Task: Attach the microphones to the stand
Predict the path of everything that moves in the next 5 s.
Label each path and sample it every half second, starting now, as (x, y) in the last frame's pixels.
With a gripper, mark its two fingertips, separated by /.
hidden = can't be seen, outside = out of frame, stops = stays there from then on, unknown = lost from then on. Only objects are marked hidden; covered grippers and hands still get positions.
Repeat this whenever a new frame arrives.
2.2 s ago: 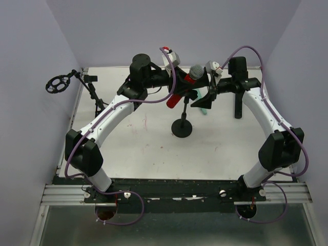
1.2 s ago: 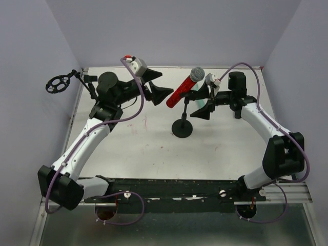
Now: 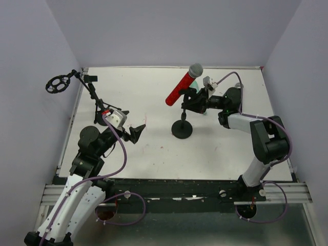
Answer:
red microphone: (184, 85) (194, 62) (208, 46) (220, 43) (229, 48) stops
black round-base microphone stand: (183, 116) (193, 99) (207, 84) (217, 80) (220, 82) stops
robot's left gripper: (130, 111)/(145, 124) (129, 111)/(144, 123) (128, 111)/(144, 123) (129, 111)/(144, 123) (128, 110)/(144, 122) (128, 110)/(144, 122) (125, 107)/(141, 116) (102, 97)/(120, 96) (89, 93)/(108, 90) (91, 105)/(107, 103) (91, 91)/(103, 91)
robot's right gripper: (182, 105)/(182, 104) (184, 95)/(184, 95) (205, 70)/(205, 70) (217, 67)/(217, 67) (221, 72)/(223, 70) (219, 79)/(229, 74) (227, 85)/(240, 78) (217, 115)/(225, 109) stops

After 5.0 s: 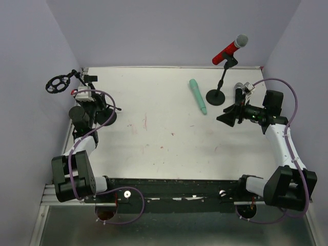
black round-base microphone stand: (100, 104) (103, 104) (107, 106) (126, 112) (153, 117) (169, 117) (182, 117) stops
black tripod boom stand with ring mount: (81, 92) (77, 92) (75, 93) stops
robot's left gripper: (91, 91)/(103, 91) (99, 91)/(99, 91) (104, 93)/(104, 93) (121, 98)/(122, 98) (171, 108)/(171, 108) (187, 104)/(187, 105) (177, 95)/(185, 107) (141, 95)/(156, 109) (139, 111)/(153, 125) (138, 111)/(152, 124) (136, 110)/(151, 123)
robot's right gripper: (217, 117)/(224, 110) (217, 117)/(223, 111) (217, 117)/(223, 111) (217, 117)/(223, 110) (217, 117)/(224, 110) (218, 117)/(225, 110) (218, 117)/(226, 110) (225, 111)/(236, 107) (232, 103)/(245, 105) (225, 108)/(235, 105) (224, 109)/(235, 105)

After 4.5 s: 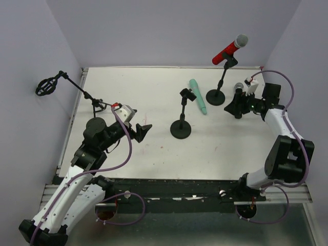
mint green microphone: (198, 96) (198, 96) (198, 96) (198, 96) (197, 96) (200, 96) (202, 81) (196, 56) (189, 67) (189, 69) (188, 73)
robot's left gripper: (138, 111)/(152, 124) (136, 110)/(151, 123) (135, 110)/(150, 122) (134, 110)/(149, 122) (134, 109)/(149, 122) (134, 109)/(149, 122) (136, 101)/(151, 109) (163, 66)/(171, 72) (183, 66)/(190, 69) (180, 67)/(190, 68) (188, 65)/(194, 65)
robot's right gripper: (225, 108)/(236, 105) (224, 109)/(235, 105) (202, 114)/(212, 106) (197, 108)/(208, 103) (198, 107)/(206, 104) (202, 109)/(207, 107) (208, 97)/(213, 94) (201, 76)/(205, 71) (196, 87)/(198, 83) (197, 89)/(198, 84) (195, 93)/(196, 88)

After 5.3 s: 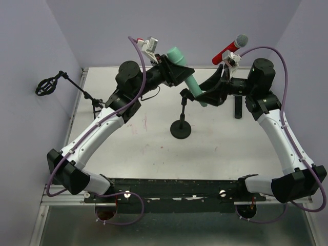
mint green microphone: (187, 76) (152, 91) (144, 119) (145, 123) (145, 123) (147, 115) (158, 93) (167, 89) (160, 103) (153, 115) (149, 121)
robot's left gripper: (188, 67)/(193, 68) (148, 80)/(152, 86) (150, 116)/(154, 123) (150, 116)/(154, 124) (150, 116)/(154, 124) (151, 116)/(154, 124) (163, 83)/(167, 91) (175, 82)/(179, 89) (165, 99)/(169, 106) (158, 108)/(163, 115) (153, 115)/(158, 122)
robot's right gripper: (195, 98)/(196, 88) (199, 107)/(200, 86) (194, 106)/(191, 86) (189, 108)/(185, 92) (188, 103)/(185, 95) (190, 103)/(188, 95) (190, 104)/(188, 96) (190, 107)/(187, 93) (194, 105)/(194, 88) (190, 104)/(195, 87) (181, 107)/(189, 88)

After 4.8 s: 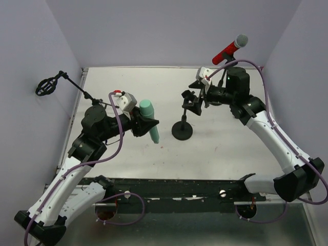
robot's right gripper: (182, 106)/(188, 87) (177, 107)/(185, 89) (175, 107)/(183, 91) (176, 104)/(185, 89) (178, 100)/(186, 88) (182, 96)/(187, 88) (184, 95)/(188, 87) (186, 95)/(188, 88) (181, 102)/(185, 83) (185, 98)/(192, 74) (207, 101)/(209, 80)

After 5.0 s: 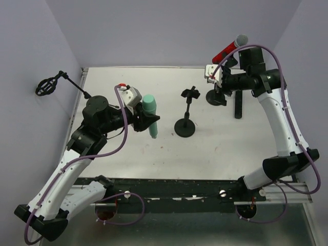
black round-base microphone stand: (187, 115) (187, 115) (187, 115) (187, 115) (187, 113) (187, 114) (185, 124) (184, 130) stops
mint green microphone: (151, 115) (162, 102) (174, 89) (178, 88) (179, 87) (177, 88) (172, 91) (167, 96) (162, 104) (158, 109) (156, 112)
robot's left gripper: (156, 109)/(160, 117) (169, 93)/(172, 102) (180, 83)/(182, 92) (184, 83)/(186, 91) (185, 82)/(187, 89) (183, 81)/(185, 89) (177, 88)/(180, 96) (173, 91)/(176, 100) (167, 97)/(170, 107) (162, 105)/(165, 115) (162, 106)/(165, 116)
robot's right gripper: (207, 100)/(209, 79) (200, 102)/(197, 82) (196, 101)/(193, 83) (195, 101)/(192, 83) (194, 98)/(192, 87) (194, 97)/(192, 89) (193, 105)/(193, 98) (188, 107)/(193, 99) (197, 120)/(202, 100) (196, 119)/(191, 98) (194, 122)/(188, 102)

